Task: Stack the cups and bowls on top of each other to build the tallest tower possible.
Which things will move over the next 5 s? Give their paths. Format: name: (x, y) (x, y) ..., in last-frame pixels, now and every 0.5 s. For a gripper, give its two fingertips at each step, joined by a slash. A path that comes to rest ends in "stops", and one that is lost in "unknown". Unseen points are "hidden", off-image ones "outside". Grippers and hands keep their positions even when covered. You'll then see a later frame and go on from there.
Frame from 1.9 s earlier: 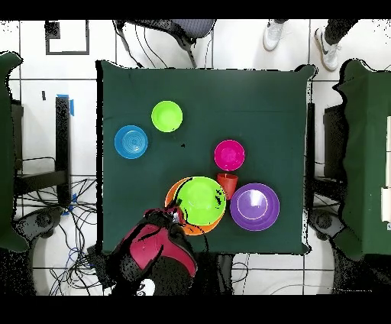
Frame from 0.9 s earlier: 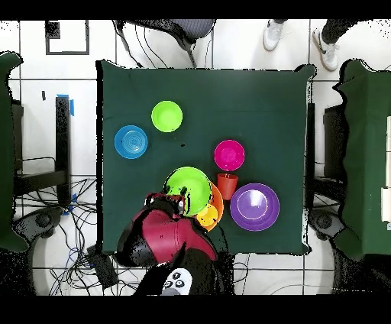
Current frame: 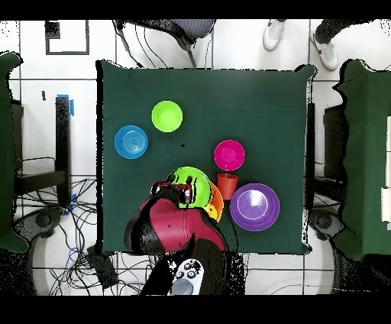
gripper: (175, 177)/(188, 178) (174, 175)/(187, 177) (180, 173)/(192, 174) (206, 177)/(219, 178) (219, 175)/(232, 176) (210, 169)/(223, 170) (201, 164)/(214, 165) (197, 168)/(209, 168) (188, 178)/(201, 177) (180, 195)/(192, 192) (180, 197)/(192, 194)

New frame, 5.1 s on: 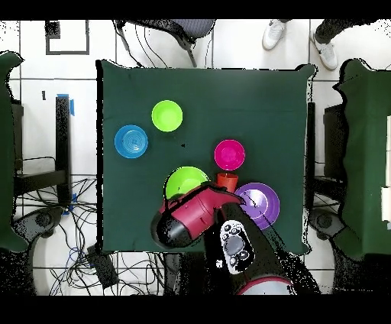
large green bowl: (187, 191) (187, 191) (187, 191) (187, 191) (187, 191) (187, 191) (187, 191) (193, 195) (195, 199) (192, 200) (191, 198)
gripper: (184, 196)/(195, 192) (191, 188)/(203, 185) (194, 185)/(206, 182) (196, 189)/(208, 185) (198, 190)/(210, 187) (202, 193)/(214, 189) (207, 197)/(218, 194) (206, 202)/(217, 198) (206, 200)/(217, 197) (207, 197)/(214, 195) (206, 195)/(212, 193)

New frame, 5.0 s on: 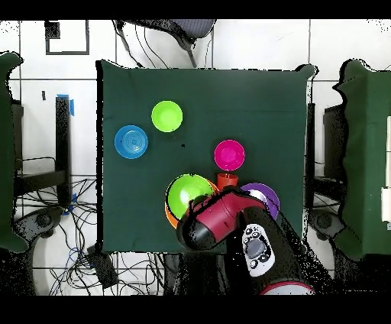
large green bowl: (191, 198) (189, 193) (190, 188) (191, 189) (190, 197) (189, 199) (184, 198) (180, 200) (179, 201) (183, 203) (188, 206)
gripper: (206, 195)/(213, 193) (205, 190)/(209, 189) (211, 187)/(212, 187) (211, 188)/(211, 188) (209, 188)/(209, 188) (209, 190)/(209, 190) (203, 188)/(203, 188) (199, 190)/(199, 190) (199, 191)/(199, 191) (203, 193)/(203, 193) (207, 199)/(207, 199)

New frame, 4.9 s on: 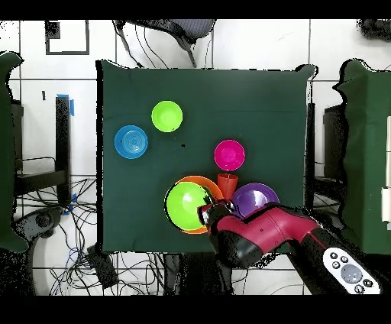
large green bowl: (188, 206) (186, 207) (185, 207) (195, 205) (210, 211) (213, 226) (211, 238) (207, 241) (202, 245) (197, 247) (196, 246)
gripper: (206, 198)/(206, 198) (204, 200)/(204, 200) (202, 200)/(202, 200) (214, 196)/(214, 196) (229, 200)/(229, 200) (237, 215)/(237, 215) (228, 227)/(228, 227) (224, 229)/(224, 229) (220, 231)/(220, 231) (214, 233)/(214, 233) (214, 232)/(214, 232)

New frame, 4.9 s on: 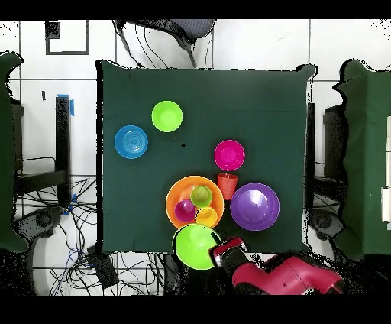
large green bowl: (196, 246) (197, 243) (200, 239) (203, 233) (206, 227) (202, 224) (197, 224) (196, 223) (200, 219) (205, 215) (206, 213)
gripper: (214, 233)/(214, 233) (214, 231)/(214, 231) (217, 225)/(217, 225) (220, 220)/(220, 220) (223, 214)/(223, 214) (220, 210)/(220, 210) (215, 211)/(215, 211) (212, 210)/(212, 210) (217, 206)/(217, 206) (223, 202)/(223, 202) (223, 201)/(223, 201)

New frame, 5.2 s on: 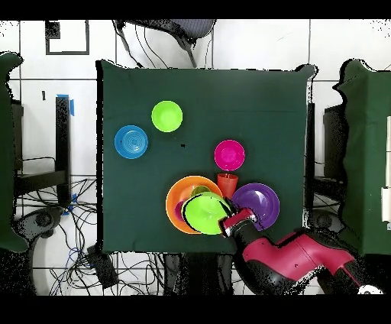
large green bowl: (206, 213) (201, 213) (199, 216) (196, 215) (194, 215) (198, 215) (200, 216) stops
gripper: (223, 201)/(223, 201) (219, 200)/(219, 200) (217, 205)/(217, 205) (214, 204)/(214, 204) (211, 203)/(211, 203) (215, 203)/(215, 203) (217, 203)/(217, 203) (217, 203)/(217, 203) (212, 206)/(222, 201) stops

